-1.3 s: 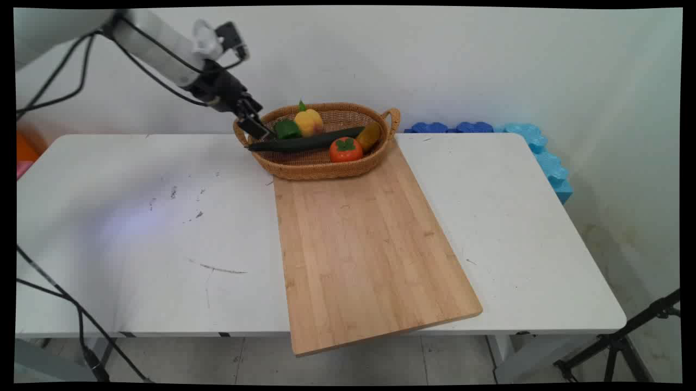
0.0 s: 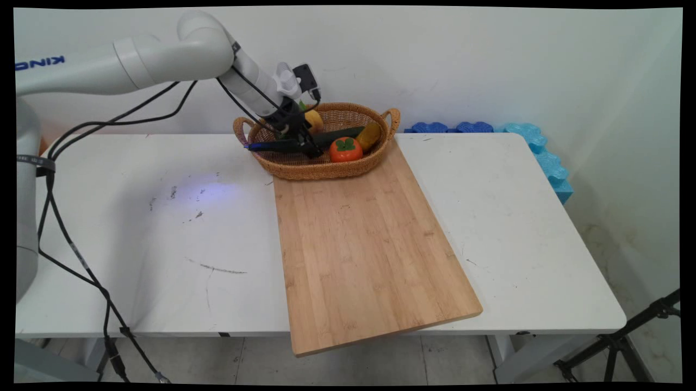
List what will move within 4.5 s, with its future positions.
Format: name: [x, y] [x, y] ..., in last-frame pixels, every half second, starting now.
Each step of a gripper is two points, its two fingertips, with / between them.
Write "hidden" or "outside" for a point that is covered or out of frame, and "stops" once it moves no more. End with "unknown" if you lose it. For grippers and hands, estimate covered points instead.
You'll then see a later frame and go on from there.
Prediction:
long dark green cucumber: [308, 141] [308, 141] [310, 141] [305, 129] [301, 121] [299, 128] [298, 137] [310, 162] [324, 184] [332, 192]
black robot gripper: [315, 155]/[312, 137] [317, 154]/[314, 136] [313, 149]/[311, 137] [307, 137]/[308, 126] [302, 129]/[305, 119] [298, 137]/[303, 126] [297, 147]/[303, 136] [310, 172]/[315, 160] [327, 193]/[330, 181] [336, 202]/[337, 189]

